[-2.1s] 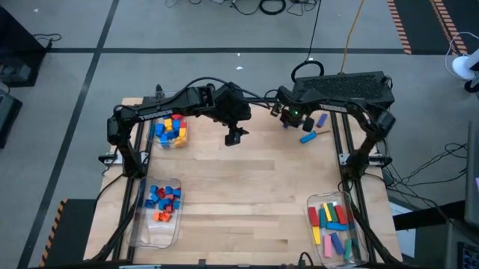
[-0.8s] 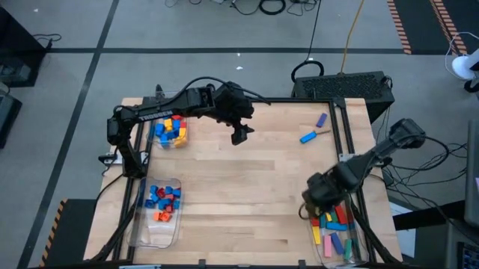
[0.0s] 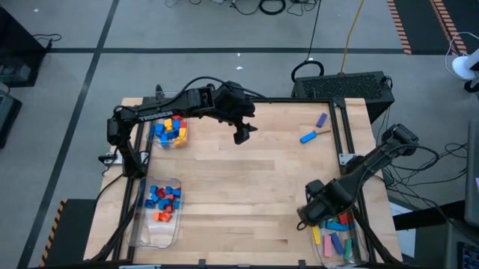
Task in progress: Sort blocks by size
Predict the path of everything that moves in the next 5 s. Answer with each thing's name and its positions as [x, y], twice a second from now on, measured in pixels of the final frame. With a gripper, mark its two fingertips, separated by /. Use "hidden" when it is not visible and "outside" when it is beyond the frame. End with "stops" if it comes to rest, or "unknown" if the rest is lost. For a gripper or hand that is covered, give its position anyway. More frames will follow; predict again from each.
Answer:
blue block: [308, 137] [308, 137] hidden hidden hidden [301, 144] [304, 172] [318, 196] [328, 208] [333, 213] [335, 214]
robot's left gripper: [254, 116]/[257, 129] [259, 122]/[259, 135] [252, 121]/[252, 134] [249, 120]/[248, 134] [249, 118]/[249, 131] [250, 115]/[251, 129] [252, 112]/[253, 125] [253, 111]/[256, 124] [256, 109]/[260, 121] [253, 104]/[259, 115] [256, 103]/[263, 112]
robot's right gripper: [314, 216]/[329, 209] [297, 168]/[313, 171] [293, 143]/[305, 150] [301, 132]/[310, 142] [305, 138]/[309, 141] [296, 144]/[299, 145] [302, 176]/[305, 176] [316, 200]/[318, 199] [335, 213]/[337, 211] [334, 218]/[341, 212] [303, 192]/[309, 187]

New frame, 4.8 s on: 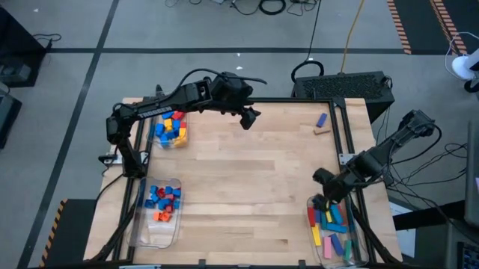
robot's left gripper: [253, 103]/[260, 113] [256, 104]/[263, 113] [254, 99]/[259, 111] [245, 95]/[248, 107] [237, 86]/[240, 97] [236, 84]/[240, 95] [251, 91]/[254, 100] [257, 103]/[259, 111] [239, 75]/[242, 84] [229, 86]/[232, 95] [225, 97]/[226, 106]
robot's right gripper: [316, 209]/[322, 204] [296, 154]/[304, 153] [296, 117]/[305, 122] [310, 121]/[315, 127] [322, 124]/[326, 129] [304, 115]/[307, 119] [315, 117]/[320, 114] [320, 121]/[322, 115] [289, 126]/[295, 124] [285, 112]/[287, 117] [304, 125]/[305, 130]

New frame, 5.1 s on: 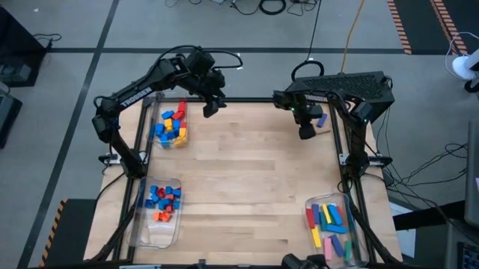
purple block: [316, 214] [319, 207] [320, 204] stops
blue block: [335, 214] [337, 209] [338, 206] stops
clear plastic bin of long blocks: [333, 231] [335, 224] [336, 222] [336, 222] [334, 219] stops
robot's left gripper: [224, 97]/[226, 106] [225, 97]/[226, 106] [226, 97]/[227, 106] [226, 97]/[227, 106] [227, 95]/[228, 105] [227, 95]/[228, 105] [228, 94]/[229, 103] [228, 92]/[229, 102] [228, 91]/[230, 101] stops
robot's right gripper: [308, 128]/[309, 133] [299, 111]/[301, 114] [323, 128]/[325, 132] [311, 136]/[313, 140] [321, 124]/[323, 128] [319, 122]/[323, 130] [317, 131]/[321, 139] [323, 132]/[326, 140] [320, 130]/[324, 137] [333, 128]/[336, 133] [323, 131]/[326, 135]

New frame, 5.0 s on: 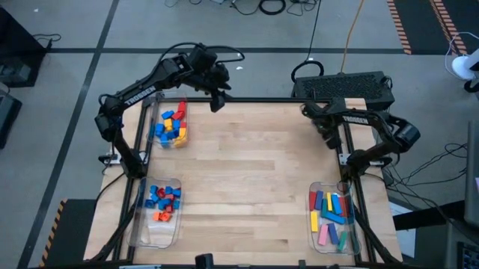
tan wooden block: hidden [303, 131] [303, 131] [303, 131] [303, 131] [303, 131] [302, 130] [302, 131] [306, 140] [311, 152] hidden
robot's right gripper: [323, 131]/[326, 135] [311, 124]/[314, 128] [300, 131]/[305, 132] [305, 120]/[310, 118] [304, 132]/[313, 127] [295, 136]/[305, 133] [298, 127]/[307, 124] [298, 133]/[306, 129] [304, 129]/[307, 127] [311, 150]/[314, 149] [330, 185]/[333, 183]

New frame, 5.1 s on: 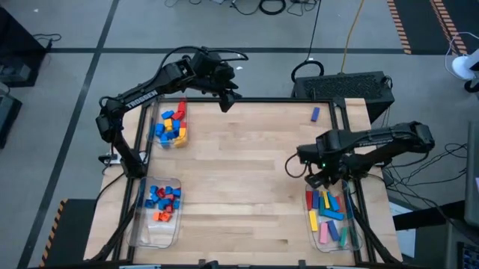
purple block: [316, 199] [316, 199] [316, 199] [316, 199] [316, 199] [316, 199] [316, 199] [316, 199] [316, 198] [314, 193] [313, 189]
blue block: [333, 201] [334, 201] [335, 201] [335, 201] [335, 201] [335, 201] [335, 201] [335, 201] [334, 200] [333, 195] [331, 191]
tan wooden block: hidden [317, 204] [317, 204] [317, 204] [317, 204] [317, 204] [317, 204] [317, 204] [316, 203] [315, 199] [314, 194]
clear plastic bin of long blocks: [332, 216] [332, 216] [332, 216] [332, 216] [332, 216] [332, 216] [332, 216] [332, 216] [332, 215] [331, 209] [330, 204]
robot's left gripper: [237, 88]/[241, 96] [238, 90]/[241, 98] [236, 91]/[239, 101] [232, 95]/[235, 104] [231, 94]/[233, 104] [232, 91]/[234, 101] [228, 85]/[231, 94] stops
robot's right gripper: [328, 187]/[333, 185] [304, 189]/[320, 186] [287, 152]/[302, 156] [301, 125]/[314, 132] [311, 110]/[325, 112] [311, 111]/[325, 112] [287, 96]/[301, 101] [290, 110]/[292, 123] [317, 121]/[319, 126] [320, 117]/[320, 117] [320, 109]/[320, 109]

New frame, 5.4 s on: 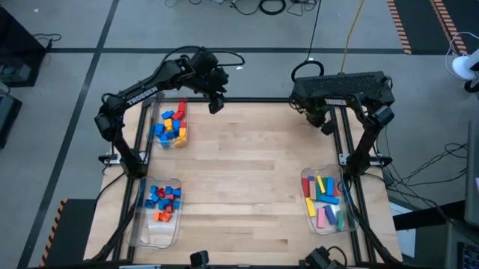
purple block: hidden hidden hidden hidden hidden [286, 157] [287, 164] [288, 167] [284, 158] [308, 155] [329, 168]
robot's left gripper: [226, 91]/[228, 100] [227, 92]/[229, 100] [228, 91]/[230, 100] [229, 89]/[232, 98] [229, 89]/[232, 98] [229, 89]/[232, 98] [229, 90]/[232, 98] [229, 91]/[232, 99] [229, 91]/[233, 99] [237, 91]/[240, 100] [244, 93]/[248, 102]
robot's right gripper: [319, 123]/[319, 123] [319, 117]/[319, 117] [316, 116]/[316, 116] [314, 114]/[314, 114] [306, 120]/[306, 120] [283, 141]/[284, 141] [284, 161]/[295, 157] [283, 169]/[291, 163] [282, 162]/[284, 160] [302, 154]/[304, 151] [329, 168]/[329, 165]

